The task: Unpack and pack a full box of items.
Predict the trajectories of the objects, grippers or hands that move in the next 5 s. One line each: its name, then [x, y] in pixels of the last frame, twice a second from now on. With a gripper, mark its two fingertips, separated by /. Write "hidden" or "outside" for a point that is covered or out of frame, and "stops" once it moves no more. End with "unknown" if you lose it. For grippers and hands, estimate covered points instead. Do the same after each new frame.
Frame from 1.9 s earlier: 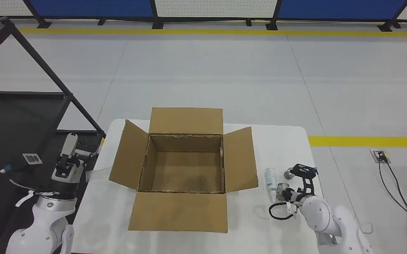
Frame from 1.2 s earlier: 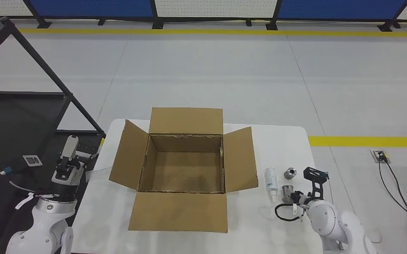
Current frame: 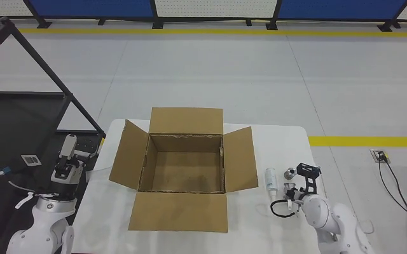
large metal cylinder: [289, 191] [258, 175] [226, 159] [199, 148] [192, 156] [191, 163] hidden [193, 178] stops
robot's left gripper: [88, 141]/[71, 137] [82, 139]/[61, 135] [54, 142]/[26, 137] [58, 144]/[33, 140] [76, 146]/[60, 143] [74, 151]/[61, 148] [74, 150]/[61, 148] [74, 149]/[61, 146] [77, 147]/[65, 145] [83, 147]/[72, 144] [91, 146]/[83, 144]
robot's right gripper: [285, 189]/[300, 193] [279, 164]/[295, 168] [213, 152]/[231, 149] [195, 147]/[212, 144] [182, 157]/[197, 152] [187, 167]/[201, 161] [189, 171]/[203, 166] [174, 168]/[205, 158] [158, 162]/[190, 149] [183, 161]/[222, 150] [260, 168]/[298, 177]

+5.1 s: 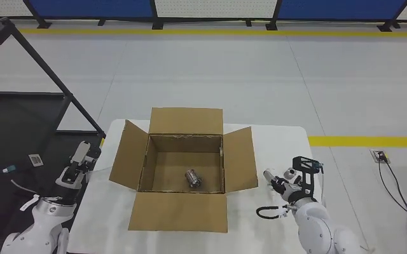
white spray bottle: [272, 184] [272, 184] [272, 184] [273, 182] [234, 169] [196, 155] [166, 148] [170, 165] [173, 169] [177, 172] [177, 169]
robot's left gripper: [92, 146]/[85, 144] [94, 146]/[87, 145] [90, 148]/[82, 147] [89, 148]/[82, 148] [86, 148]/[78, 148] [63, 149]/[47, 148] [45, 156]/[22, 155] [46, 153]/[23, 153] [55, 150]/[36, 147] [58, 147]/[41, 143] [59, 146]/[42, 142]
robot's right gripper: [263, 173]/[299, 182] [259, 180]/[291, 189] [260, 180]/[285, 186] [267, 182]/[274, 184] [277, 155]/[285, 158] [212, 136]/[222, 134] [156, 150]/[164, 146] [169, 169]/[176, 166] [167, 173]/[179, 168] [167, 172]/[180, 167] [157, 173]/[188, 161]

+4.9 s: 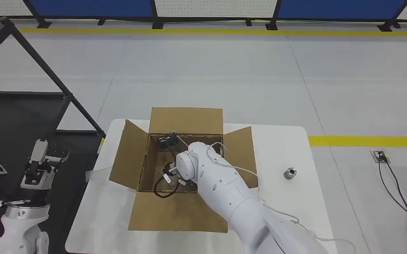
small metal fitting: [290, 173] [290, 173] [290, 173] [290, 173] [290, 173] [290, 173] [290, 173] [290, 173] [291, 172] [289, 152] [242, 132]
robot's left gripper: [59, 146]/[41, 142] [62, 146]/[45, 142] [61, 146]/[43, 143] [61, 147]/[43, 145] [61, 147]/[43, 145] [64, 147]/[47, 146] [72, 147]/[58, 146] stops
robot's right gripper: [158, 174]/[187, 162] [155, 167]/[188, 155] [150, 156]/[181, 141] [152, 165]/[187, 145] [157, 163]/[194, 144] [230, 135]/[269, 137] [279, 160]/[312, 176] [276, 165]/[306, 179] [286, 168]/[294, 172] [284, 147]/[293, 151] [236, 128]/[246, 128]

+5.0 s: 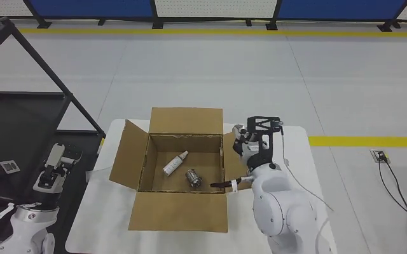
small metal fitting: [242, 132] [196, 146] hidden hidden hidden hidden hidden hidden [204, 163] stops
robot's left gripper: [72, 147]/[58, 146] [72, 147]/[58, 146] [72, 147]/[58, 146] [72, 147]/[58, 146] [72, 147]/[58, 146] [72, 147]/[58, 146] [81, 152]/[75, 151] [94, 162]/[99, 163] [117, 170]/[130, 175] [142, 173]/[158, 182] [158, 173]/[177, 182]
robot's right gripper: [236, 128]/[246, 128] [191, 145]/[201, 142] [190, 158]/[198, 156] [193, 160]/[201, 157] [195, 160]/[204, 158] [178, 162]/[209, 155] [164, 154]/[197, 147] [163, 157]/[199, 145] [188, 149]/[220, 140] [246, 143]/[267, 152] [238, 148]/[256, 155]

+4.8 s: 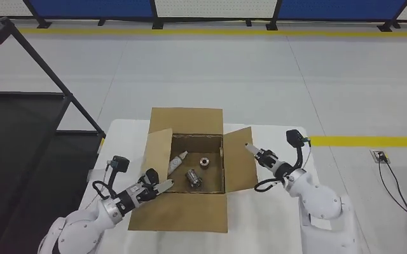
robot's left gripper: [155, 173]/[173, 183] [159, 171]/[178, 176] [159, 170]/[178, 175] [157, 170]/[175, 174] [157, 171]/[175, 174] [156, 168]/[175, 171] [137, 155]/[145, 161] [108, 188]/[113, 199] [108, 205]/[116, 219] [122, 221]/[132, 236] [128, 215]/[131, 232]
robot's right gripper: [246, 145]/[264, 156] [224, 155]/[239, 155] [194, 154]/[212, 156] [187, 156]/[208, 158] [185, 155]/[207, 157] [186, 152]/[205, 153] [187, 151]/[206, 151] [209, 114]/[226, 125] [213, 112]/[229, 124] [214, 111]/[229, 125] [211, 108]/[224, 121]

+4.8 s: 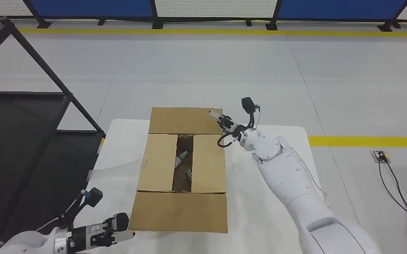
robot's left gripper: [127, 220]/[133, 236] [128, 201]/[126, 219] [119, 213]/[128, 228] [137, 215]/[143, 233] [135, 193]/[137, 216] [140, 170]/[150, 183] [150, 161]/[166, 170] [154, 159]/[172, 168] [146, 149]/[161, 155] [95, 148]/[98, 145] [103, 157]/[109, 150]
robot's right gripper: [210, 112]/[224, 125] [212, 105]/[224, 116] [208, 107]/[221, 117] [202, 115]/[218, 121] [198, 123]/[218, 128] [194, 126]/[214, 137] [189, 129]/[208, 141] [187, 137]/[203, 150] [191, 140]/[207, 155] [194, 142]/[209, 156] [194, 142]/[209, 156]

